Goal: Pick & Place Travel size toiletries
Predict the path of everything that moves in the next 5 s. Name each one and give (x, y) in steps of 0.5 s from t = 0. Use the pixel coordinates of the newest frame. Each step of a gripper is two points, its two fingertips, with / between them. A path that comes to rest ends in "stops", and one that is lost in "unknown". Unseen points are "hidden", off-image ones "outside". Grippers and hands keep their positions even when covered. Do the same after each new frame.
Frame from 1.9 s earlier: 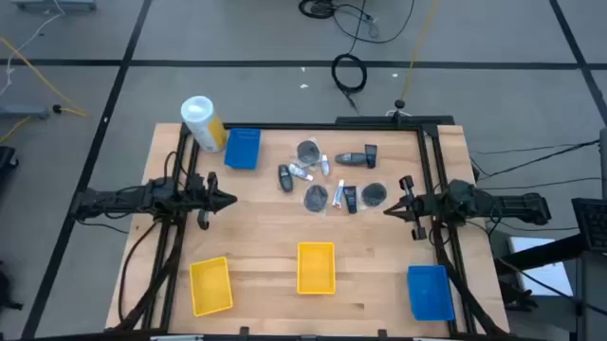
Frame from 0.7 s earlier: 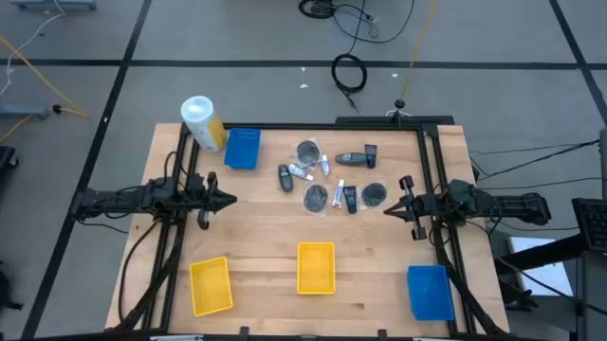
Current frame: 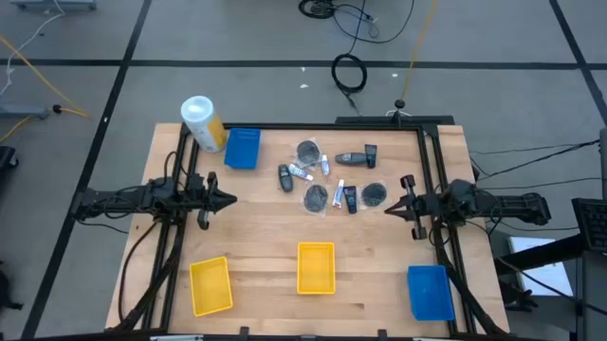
black toiletry tube: (350, 199) (350, 199) (350, 199) (350, 199) (350, 200) (349, 202) (345, 208) (334, 223) (332, 237) (335, 243) (336, 246)
robot's left gripper: (238, 199)/(238, 200) (238, 199)/(238, 200) (238, 199)/(238, 200) (238, 198)/(238, 198) (236, 189)/(236, 190) (236, 187)/(236, 187) (238, 194)/(238, 194) (233, 210)/(232, 211) (291, 253)/(291, 255) (336, 236)/(333, 251) (341, 242)/(338, 250)
robot's right gripper: (383, 214)/(383, 213) (382, 209)/(382, 209) (364, 203)/(364, 200) (343, 203)/(350, 191) (350, 201)/(358, 192) (345, 212)/(352, 202) (348, 216)/(351, 209) (330, 224)/(330, 219) (333, 243)/(331, 237) (335, 249)/(333, 243) (336, 250)/(334, 244)

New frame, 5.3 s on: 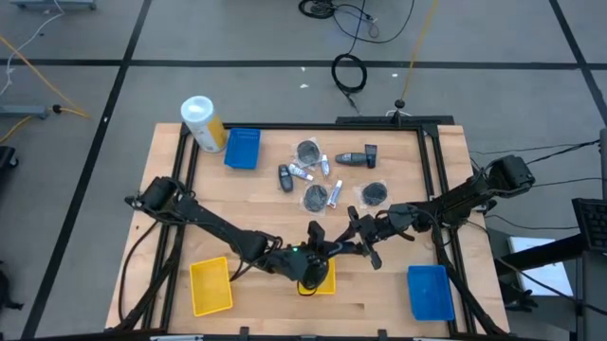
black toiletry tube: (337, 247) (326, 256) hidden hidden (322, 266) stops
robot's left gripper: (339, 247)/(338, 250) (325, 256)/(324, 258) (312, 261)/(311, 263) (317, 270)/(314, 277) (316, 231)/(313, 248) (301, 190)/(310, 201) (310, 194)/(318, 204) (307, 194)/(319, 207) (310, 203)/(314, 215) (311, 199)/(314, 210) (311, 204)/(311, 204)
robot's right gripper: (337, 252)/(333, 243) (352, 252)/(343, 234) (361, 248)/(353, 229) (361, 247)/(354, 229) (358, 246)/(351, 228) (346, 225)/(346, 210) stops

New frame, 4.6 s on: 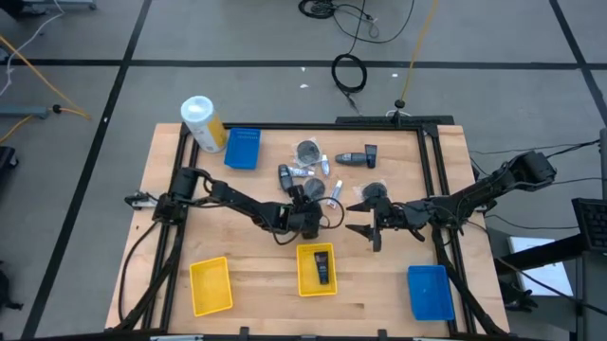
robot's left gripper: (311, 201)/(313, 209) (310, 205)/(310, 205) (317, 198)/(319, 204) (307, 187)/(314, 198) (311, 195)/(311, 196) (314, 198)/(314, 199) (318, 190)/(320, 200) (312, 188)/(314, 193) (313, 193)/(313, 193) (317, 197)/(317, 199) (312, 179)/(318, 190)

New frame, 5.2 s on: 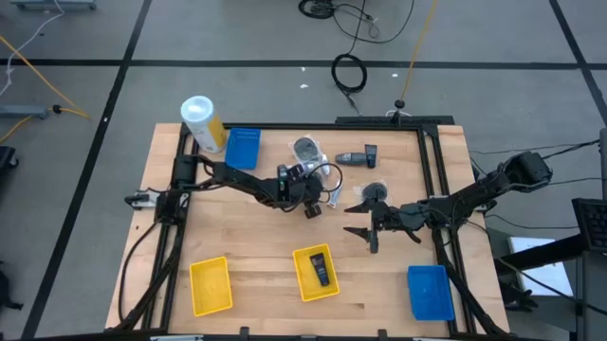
black disc in clear wrapper: (313, 184) (313, 184) (321, 199) (326, 211) (331, 222) (347, 236) (366, 250) (424, 277) (434, 297) stops
robot's left gripper: (314, 183)/(317, 190) (315, 191)/(315, 191) (322, 204)/(322, 204) (328, 225)/(328, 226) (332, 225)/(332, 225) (330, 219)/(330, 228) (303, 208)/(305, 217) (310, 224)/(311, 232) stops
robot's right gripper: (344, 227)/(345, 211) (344, 227)/(345, 211) (346, 233)/(346, 216) (339, 234)/(340, 218) (335, 229)/(336, 219) (336, 229)/(336, 226) (367, 244)/(367, 242) (439, 274)/(440, 272) (443, 299)/(443, 297) (433, 292)/(435, 284) (422, 287)/(423, 281)

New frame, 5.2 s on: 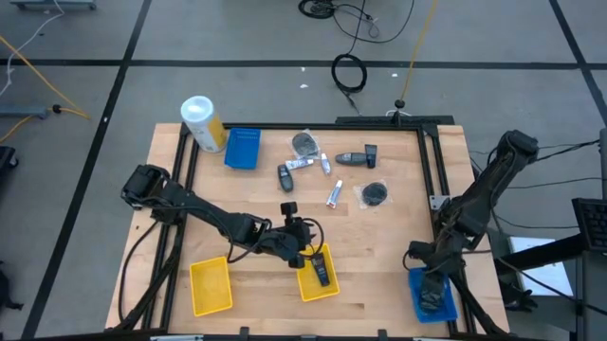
white toothpaste tube: (335, 193) (335, 193) (335, 193) (335, 193) (335, 192) (336, 188) (331, 185) (328, 217) (333, 219) (338, 222) (340, 224)
robot's right gripper: (425, 287)/(425, 284) (372, 237)/(372, 236) (356, 202)/(358, 199) (338, 207)/(341, 196) (327, 212)/(331, 198) (333, 199)/(335, 192) (335, 196)/(335, 196) (329, 217)/(329, 217) (338, 223)/(338, 223) (340, 219)/(346, 207) (336, 229)/(339, 219)

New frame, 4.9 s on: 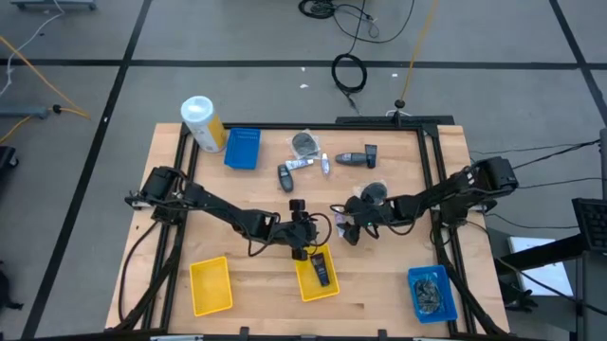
white toothpaste tube: (340, 224) (339, 227) (326, 215) (321, 219) (319, 221) (311, 222) (276, 243) (225, 276) (216, 285) (218, 284) hidden
robot's left gripper: (318, 220)/(318, 231) (312, 204)/(316, 214) (310, 205)/(314, 216) (320, 214)/(322, 226) (322, 219)/(323, 229) (321, 225)/(321, 227) (285, 244)/(284, 246) (224, 284)/(224, 287) (219, 284)/(220, 286) (220, 282)/(222, 284) (205, 278)/(215, 284)
robot's right gripper: (337, 226)/(342, 214) (337, 227)/(337, 225) (327, 215)/(327, 214) (324, 221)/(324, 221) (324, 223)/(324, 223) (324, 225)/(325, 217) (326, 229)/(328, 217) (326, 229)/(328, 218) (324, 215)/(327, 204) stops

